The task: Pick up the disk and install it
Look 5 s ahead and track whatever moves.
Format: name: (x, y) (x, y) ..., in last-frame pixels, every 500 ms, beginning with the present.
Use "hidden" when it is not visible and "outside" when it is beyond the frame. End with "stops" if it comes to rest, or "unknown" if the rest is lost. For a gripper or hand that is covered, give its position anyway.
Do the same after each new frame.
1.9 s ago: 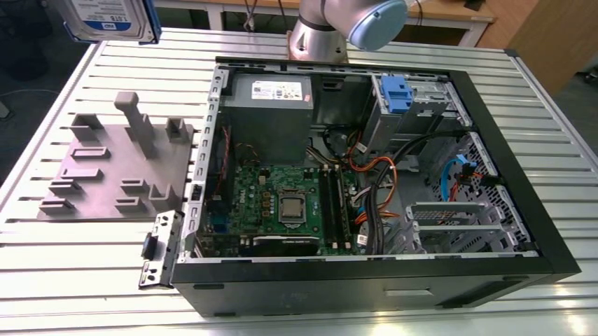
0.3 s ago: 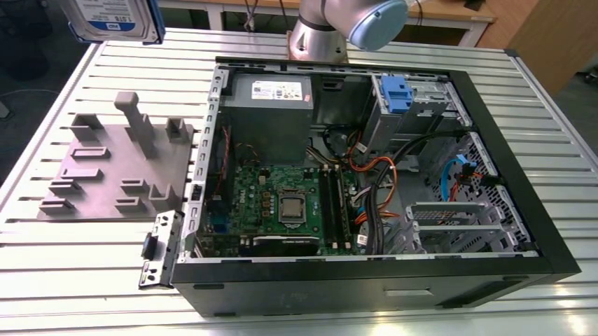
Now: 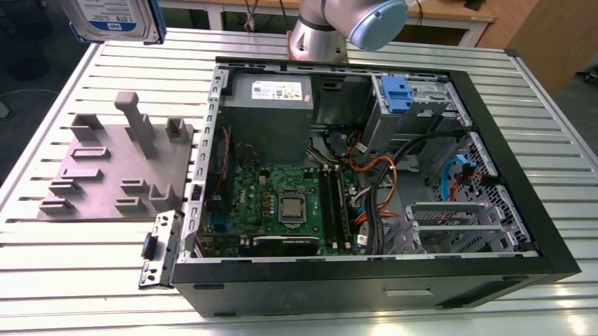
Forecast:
hard disk in blue caddy: (113, 20) (114, 20) (117, 20) (119, 20) (121, 20) (123, 20) (124, 20) stops

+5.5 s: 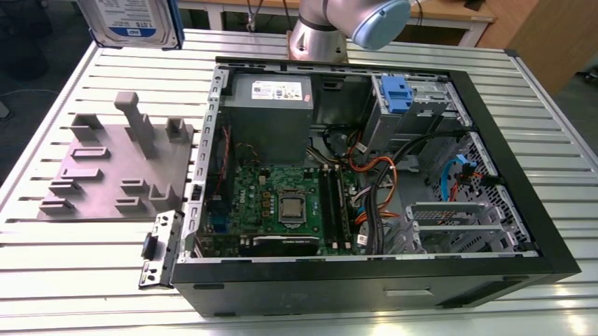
hard disk in blue caddy: (130, 22) (132, 22) (134, 22) (136, 22) (137, 22) (139, 22) (140, 22) stops

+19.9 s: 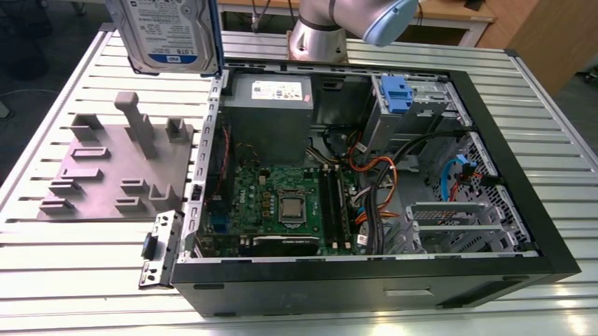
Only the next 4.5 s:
hard disk in blue caddy: (166, 35) (166, 36) (165, 37) (164, 39) (165, 39) (169, 40) (174, 40) (179, 40) (184, 40) (190, 40)

